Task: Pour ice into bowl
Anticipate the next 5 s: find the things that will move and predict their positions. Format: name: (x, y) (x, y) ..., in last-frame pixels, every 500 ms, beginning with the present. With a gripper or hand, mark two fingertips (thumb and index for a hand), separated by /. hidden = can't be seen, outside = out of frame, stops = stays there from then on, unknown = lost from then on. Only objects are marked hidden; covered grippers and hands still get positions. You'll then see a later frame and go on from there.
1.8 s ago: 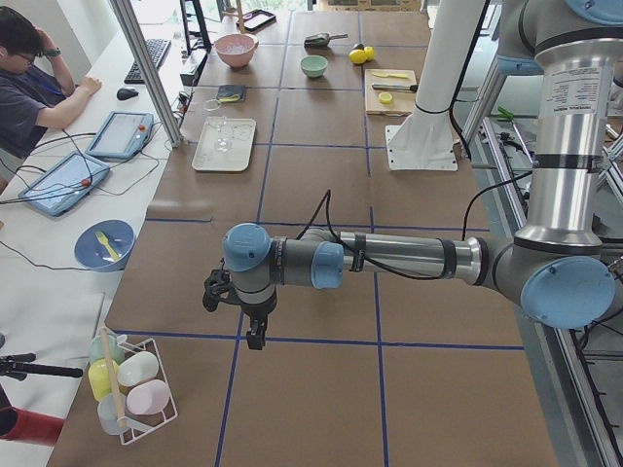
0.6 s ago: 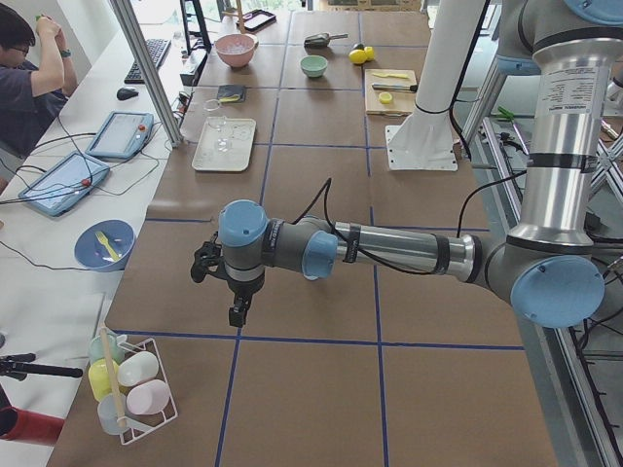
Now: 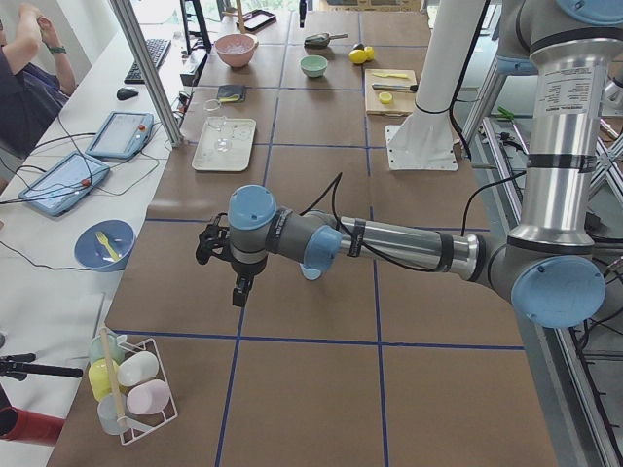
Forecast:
green bowl: (313, 66) (313, 66) (313, 66) (314, 66) (315, 66) (316, 65) (308, 72) (299, 78) (297, 94) (299, 117) (298, 138)
hand on the left: (36, 23)/(29, 15) (31, 27)/(27, 18) (27, 30)/(25, 22) (23, 33)/(23, 25) (24, 34)/(24, 25) (24, 34)/(24, 25) (22, 32)/(19, 23) (20, 31)/(13, 21) (16, 33)/(7, 24) (13, 37)/(5, 29) (17, 39)/(9, 30)
robot's left gripper: (245, 299)/(255, 267) (283, 270)/(289, 239) (310, 236)/(311, 207) (320, 233)/(317, 206) (321, 233)/(317, 206) (323, 233)/(319, 206) (334, 238)/(329, 212) (346, 248)/(340, 224) (344, 264)/(339, 239) (340, 279)/(335, 254) (337, 280)/(332, 255)
robot's right gripper: (304, 33)/(304, 27) (306, 45)/(306, 40) (308, 52)/(309, 46) (312, 60)/(312, 54) (316, 66)/(316, 63) (319, 65)/(319, 65) (312, 63)/(312, 63) (300, 71)/(300, 71) (303, 94)/(303, 94) (309, 114)/(309, 114) (304, 135)/(304, 134)

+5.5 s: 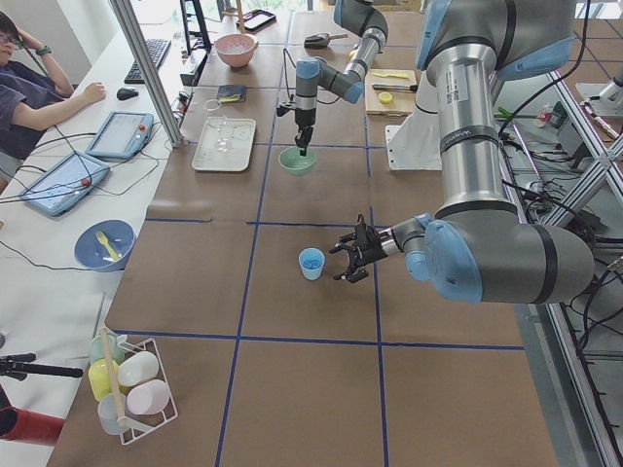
light blue cup: (311, 264) (311, 264) (311, 264) (308, 264) (306, 265) (306, 265) (305, 266) (305, 266) (301, 257) (297, 246) (292, 234)
green bowl: (297, 161) (303, 169) (308, 176) stops
robot's left gripper: (334, 278)/(330, 254) (333, 277)/(329, 253) (331, 279)/(327, 255) (322, 285)/(318, 261) (314, 281)/(310, 257) (313, 279)/(308, 256) (312, 283)/(307, 259) (307, 285)/(302, 261) (302, 284)/(297, 261) (294, 270)/(292, 253) (284, 246)/(286, 231)
robot's right gripper: (304, 155)/(304, 155) (312, 165)/(313, 164) (313, 166)/(313, 165) (308, 168)/(314, 160) (307, 167)/(314, 157) (307, 167)/(314, 157) (307, 167)/(314, 157) (305, 163)/(313, 154) (306, 160)/(314, 151) (303, 156)/(311, 148) (298, 142)/(306, 136)

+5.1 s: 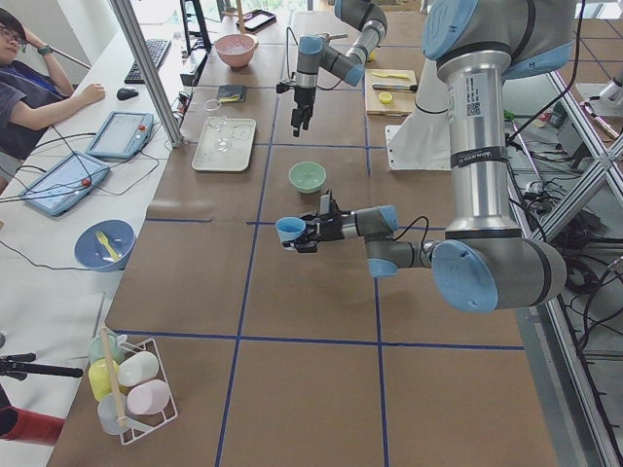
light blue cup: (291, 232) (290, 207) (288, 184) (292, 179) (296, 175) (298, 174) (298, 176) (298, 177) (297, 173) stops
robot's left gripper: (283, 243)/(286, 228) (283, 219)/(288, 208) (279, 191)/(285, 182) (281, 181)/(286, 176) (289, 176)/(294, 176) (290, 176)/(295, 182) (289, 174)/(294, 185) (289, 169)/(293, 184) (289, 165)/(292, 181) (289, 161)/(291, 179) (289, 159)/(291, 177)
robot's right gripper: (297, 135)/(306, 129) (297, 107)/(305, 102) (297, 96)/(304, 90) (297, 89)/(303, 82) stops

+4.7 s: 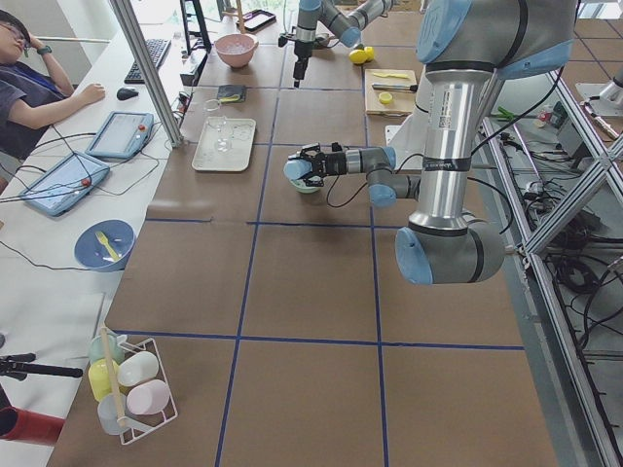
light blue cup: (297, 168) (297, 168) (298, 191) (299, 216) (301, 227) (303, 231) (305, 232) (307, 232) (309, 234) (309, 239) (309, 244)
robot's left gripper: (289, 160)/(291, 178) (289, 159)/(291, 177) (289, 173)/(292, 191) (291, 205)/(293, 222) (292, 227)/(294, 242) (294, 230)/(298, 238) (295, 231)/(302, 231) (296, 236)/(303, 227) (297, 245)/(302, 230) (298, 253)/(303, 235) (299, 259)/(303, 243)
robot's right gripper: (298, 88)/(303, 81) (298, 88)/(303, 81) (298, 88)/(302, 82) (298, 88)/(302, 81) (297, 88)/(302, 81) (297, 87)/(302, 81) (296, 86)/(301, 80) (296, 85)/(301, 78) (293, 78)/(298, 72) (292, 76)/(298, 70) (297, 89)/(302, 82)

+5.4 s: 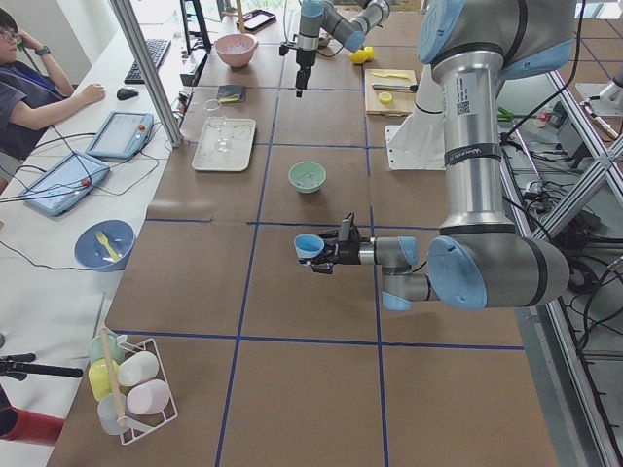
light blue cup: (309, 248) (307, 251) (305, 254) (303, 258) (301, 260) (299, 262) (301, 263) stops
robot's left gripper: (300, 260)/(305, 243) (301, 257)/(305, 241) (299, 263)/(303, 246) (296, 269)/(300, 253) (293, 274)/(297, 254) (292, 273)/(297, 250) (292, 267)/(299, 244) (294, 267)/(301, 244) (291, 266)/(299, 243) (285, 260)/(294, 237) (277, 257)/(288, 234)
robot's right gripper: (302, 107)/(307, 99) (303, 128)/(309, 119) (301, 145)/(307, 135) (305, 151)/(311, 141) (309, 155)/(314, 144) (309, 160)/(315, 149) (307, 165)/(313, 153) (306, 169)/(311, 158) (307, 170)/(312, 159) (309, 171)/(312, 162) (311, 168)/(311, 167)

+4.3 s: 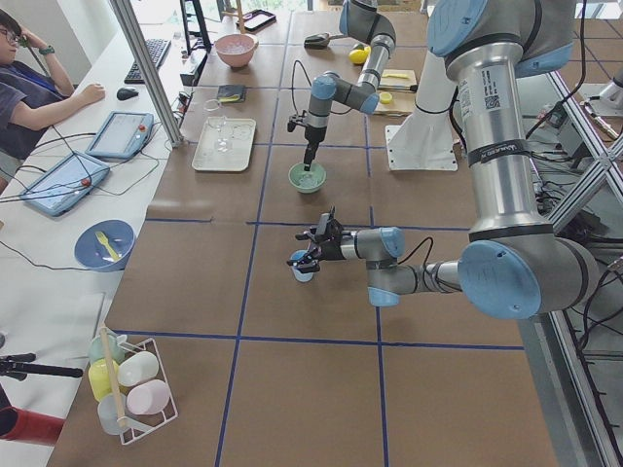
green bowl: (307, 177) (306, 175) (305, 170) (301, 138) (298, 105) (298, 84) (302, 72) (306, 60) (309, 61) stops
robot's left gripper: (288, 262)/(296, 239) (280, 258)/(290, 235) (273, 254)/(285, 231) (261, 260)/(276, 238) (258, 268)/(275, 247) (229, 270)/(248, 248) (237, 275)/(253, 248) (237, 281)/(252, 252) (236, 284)/(251, 254) (241, 292)/(255, 262) (244, 297)/(257, 266)
robot's right gripper: (308, 170)/(312, 159) (310, 169)/(312, 166) (309, 165)/(310, 165) (302, 139)/(303, 138) (301, 96)/(301, 96) (298, 73)/(298, 73) (300, 56)/(300, 56) (308, 57)/(308, 57) (315, 57)/(315, 57) (311, 53)/(311, 46) (310, 35)/(308, 26)

